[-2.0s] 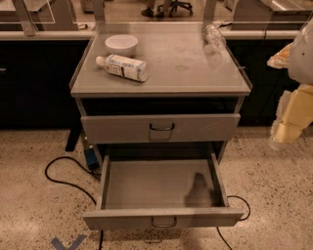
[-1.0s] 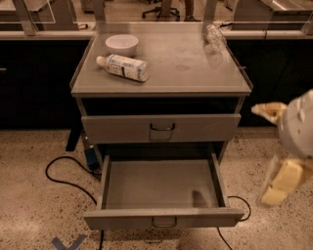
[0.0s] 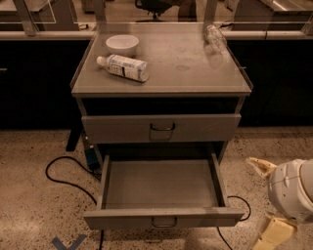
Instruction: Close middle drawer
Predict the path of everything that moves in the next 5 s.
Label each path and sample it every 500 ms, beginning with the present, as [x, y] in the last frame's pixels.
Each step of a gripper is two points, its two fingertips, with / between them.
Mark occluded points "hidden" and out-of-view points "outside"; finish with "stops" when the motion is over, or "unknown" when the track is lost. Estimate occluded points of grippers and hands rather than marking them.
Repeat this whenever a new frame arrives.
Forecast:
robot gripper: [247, 160]/[253, 248] [246, 165]/[247, 244] [249, 171]/[245, 240] [248, 205]/[246, 247] [242, 242]/[242, 248] outside outside outside outside [222, 239]/[221, 248] [220, 235]/[220, 248]

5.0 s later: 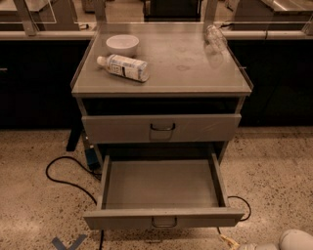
gray drawer with black handle: [162, 190] [162, 190] [162, 190] [162, 190] [162, 190] [162, 188] [161, 183] [161, 171] [161, 167] [161, 165] [160, 159]
robot gripper: [220, 235]/[220, 248] [214, 215]/[213, 248] [209, 197]/[208, 248] [210, 203]/[209, 248] [213, 218]/[212, 248] [209, 214]/[209, 248] [204, 208]/[202, 248] [200, 195]/[196, 238] [199, 191]/[194, 234] [192, 182]/[187, 220] [187, 175]/[182, 208]

